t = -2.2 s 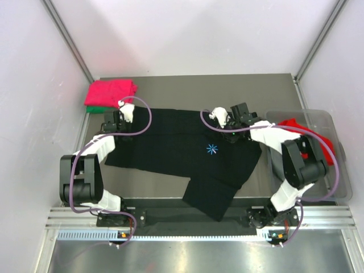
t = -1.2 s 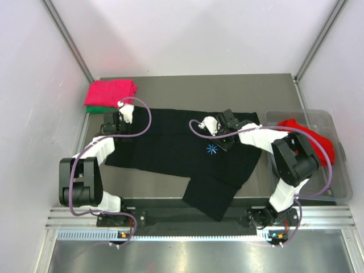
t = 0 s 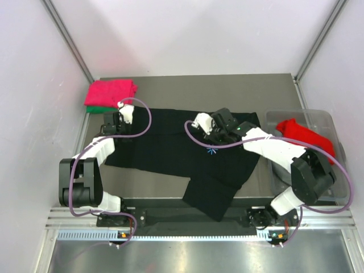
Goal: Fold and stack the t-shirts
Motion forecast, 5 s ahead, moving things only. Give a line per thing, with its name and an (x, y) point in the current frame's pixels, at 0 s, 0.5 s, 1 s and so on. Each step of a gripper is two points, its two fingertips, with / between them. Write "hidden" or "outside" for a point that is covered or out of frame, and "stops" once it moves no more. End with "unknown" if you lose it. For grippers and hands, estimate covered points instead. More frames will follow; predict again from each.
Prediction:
black t-shirt: (192, 150) (192, 150) (192, 150) (192, 150) (192, 150) (193, 148) (195, 140) (197, 137) stops
robot's left gripper: (129, 134)/(130, 134) (128, 133)/(129, 134) (129, 118)/(132, 119) (129, 122)/(132, 123) (129, 123)/(132, 123) (128, 122)/(131, 122) (129, 109)/(132, 110) (129, 105)/(133, 105) (127, 98)/(132, 99) (136, 141)/(138, 141) (135, 141)/(138, 142)
robot's right gripper: (216, 140)/(216, 139) (208, 141)/(211, 137) (233, 115)/(238, 110) (246, 110)/(252, 106) (250, 117)/(254, 114) (253, 114)/(253, 114) (254, 106)/(254, 106) (252, 102)/(259, 98) (238, 109)/(241, 106) (217, 136)/(219, 132) (214, 137)/(216, 133)

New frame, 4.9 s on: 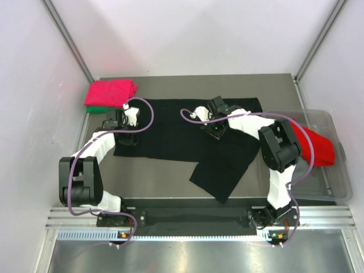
robot's left gripper: (135, 141)/(138, 141) (135, 141)/(138, 142) (135, 141)/(138, 142) (135, 141)/(137, 142) (135, 141)/(137, 142) (135, 141)/(137, 142) (133, 139)/(135, 139) (130, 138)/(133, 138) (128, 138)/(131, 139) (128, 138)/(130, 139) (113, 142)/(117, 143)
robot's right gripper: (214, 137)/(216, 133) (215, 136)/(215, 136) (211, 138)/(212, 136) (210, 137)/(211, 135) (210, 137)/(210, 137) (205, 136)/(205, 135) (210, 143)/(212, 138) (222, 190)/(221, 185) (224, 200)/(222, 196) (221, 196)/(221, 196) (221, 184)/(221, 184)

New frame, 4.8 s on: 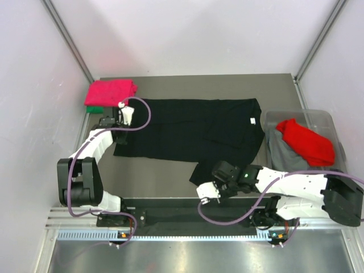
black t-shirt: (197, 136) (196, 136) (196, 135) (196, 135) (196, 134) (195, 130) (195, 125) (195, 121) stops
robot's left gripper: (121, 140)/(125, 141) (113, 148)/(119, 149) (115, 151)/(121, 151) (114, 151)/(120, 152) (118, 152)/(118, 152) (118, 138)/(118, 138) (124, 127)/(124, 127) (125, 119)/(125, 119) (125, 119)/(125, 119) (121, 115)/(128, 116) (123, 119)/(131, 122)
robot's right gripper: (222, 192)/(222, 192) (221, 179)/(221, 179) (221, 178)/(221, 178) (221, 178)/(221, 178) (224, 174)/(224, 174) (231, 152)/(231, 152) (237, 116)/(237, 116) (236, 98)/(236, 98) (234, 96)/(234, 96) (234, 91)/(239, 86) (231, 109)/(236, 104)

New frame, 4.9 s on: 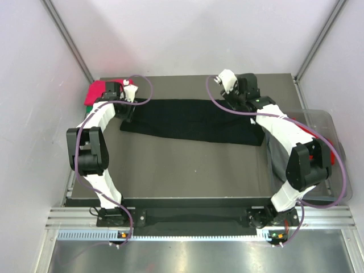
black t-shirt: (195, 121) (195, 121) (195, 122) (193, 128) stops
robot's left gripper: (124, 117)/(131, 120) (124, 127)/(132, 132) (129, 131)/(129, 131) (122, 156)/(130, 162) (118, 133)/(126, 137) (120, 133)/(125, 135) (122, 134)/(122, 134) (116, 129)/(118, 129) (119, 135)/(122, 136) (121, 136)/(121, 136) (114, 129)/(117, 130)
robot's right gripper: (232, 100)/(237, 95) (228, 117)/(233, 112) (229, 123)/(234, 118) (230, 120)/(234, 116) (228, 125)/(233, 120) stops

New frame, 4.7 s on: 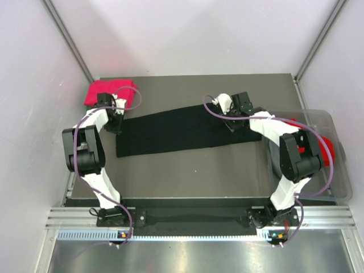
black t-shirt: (191, 129) (191, 128) (191, 128) (192, 127) (192, 127) (192, 127) (193, 129) (196, 132) (195, 139) stops
robot's left gripper: (119, 133)/(119, 133) (112, 130)/(118, 131) (126, 135)/(132, 141) (127, 150)/(132, 156) (126, 151)/(132, 157) (127, 151)/(131, 155) (130, 154)/(130, 154) (142, 173)/(142, 173) (154, 187)/(154, 187) (157, 187)/(157, 187) (158, 188)/(158, 188)
robot's right gripper: (229, 126)/(233, 122) (231, 126)/(235, 122) (247, 118)/(254, 114) (241, 99)/(248, 96) (243, 107)/(250, 104) (245, 104)/(245, 104) (244, 103)/(244, 103) (238, 98)/(238, 98) (235, 98)/(241, 94) (240, 104)/(243, 102) (243, 104)/(243, 104)

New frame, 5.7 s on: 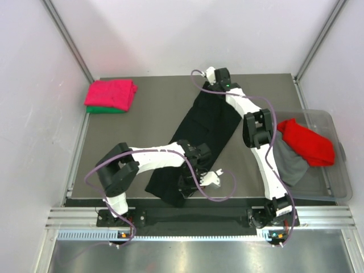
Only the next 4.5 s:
black t-shirt: (195, 143) (197, 142) (197, 141) (197, 141) (197, 141) (197, 141) (197, 141) (197, 138) (201, 124) (202, 119)
robot's left gripper: (187, 198)/(187, 198) (206, 200)/(205, 204) (221, 166)/(221, 174) (166, 133)/(175, 139) (154, 163)/(163, 161) (156, 182)/(163, 179) (160, 189)/(165, 186) (165, 186)/(165, 186) (171, 151)/(171, 151) (176, 131)/(176, 131)
robot's right gripper: (222, 92)/(222, 92) (209, 78)/(209, 78) (207, 71)/(218, 64) (233, 77)/(248, 75) (214, 171)/(223, 176) (212, 189)/(219, 193) (205, 196)/(212, 199) (205, 193)/(205, 193) (215, 164)/(215, 164) (222, 145)/(222, 145)

